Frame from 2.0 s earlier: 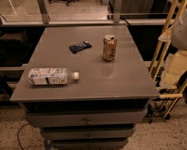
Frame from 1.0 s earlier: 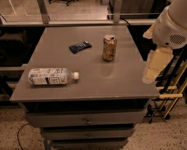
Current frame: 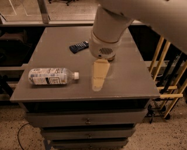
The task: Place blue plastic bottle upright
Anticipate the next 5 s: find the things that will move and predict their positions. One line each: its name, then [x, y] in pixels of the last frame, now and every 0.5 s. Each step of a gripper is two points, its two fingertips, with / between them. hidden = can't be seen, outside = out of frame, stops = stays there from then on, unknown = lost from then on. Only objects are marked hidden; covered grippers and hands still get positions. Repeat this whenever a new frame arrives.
clear plastic water bottle with white cap: [52, 76] [52, 76] [52, 76] [52, 76] [52, 76] [52, 77] [51, 78] [50, 73] [46, 67] [45, 62] [45, 60]
robot gripper with yellow fingers: [97, 89]/[98, 42] [78, 87]/[79, 41] [67, 88]/[69, 43] [60, 90]/[62, 47] [54, 93]/[58, 52] [54, 92]/[57, 58] [56, 88]/[58, 71] [56, 82]/[57, 66] [55, 76]/[56, 60] [55, 71]/[57, 55] [56, 69]/[57, 54]

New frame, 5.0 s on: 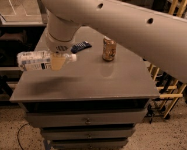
clear plastic water bottle with white cap: [45, 60] [47, 55] [51, 46] [51, 46] [54, 46] [59, 45] [65, 45] [67, 44] [70, 42] [76, 41] [81, 42]
robot gripper with yellow fingers: [56, 69]/[57, 54] [59, 63]/[57, 47] [63, 52]/[56, 36] [63, 52]/[54, 35] [67, 51]/[56, 35] [72, 50]/[58, 34] [76, 49]/[61, 33] [77, 48]/[61, 33] [79, 45]/[62, 33] [85, 42]/[67, 32] [90, 41]/[73, 33]

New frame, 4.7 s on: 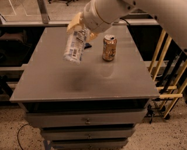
clear plastic water bottle with white cap: [78, 41] [83, 42] [84, 42] [82, 42] [80, 41] [79, 40] [82, 40] [86, 41] [90, 43] [93, 44] [96, 46]
robot gripper with yellow fingers: [87, 40]/[69, 31] [92, 41]/[75, 33] [93, 41]/[76, 34] [88, 38]/[74, 34] [77, 33]/[71, 34] [75, 32]/[69, 34] [77, 33]/[71, 36] [81, 34]/[75, 40] [86, 35]/[80, 43] [91, 36]/[84, 46] [94, 38]/[87, 48]

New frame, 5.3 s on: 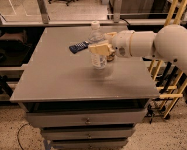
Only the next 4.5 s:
clear plastic water bottle with white cap: [98, 47] [101, 48] [103, 51] [104, 52] [104, 52] [103, 53] [102, 53] [104, 53] stops
robot gripper with yellow fingers: [96, 39]/[89, 48] [99, 40]/[93, 50] [102, 43]/[96, 53] [103, 43]/[97, 53] [103, 44]/[96, 54] [102, 44]/[96, 54] [101, 44]/[95, 54] [110, 38]/[91, 61] [116, 36]/[94, 63] [119, 36]/[96, 63]

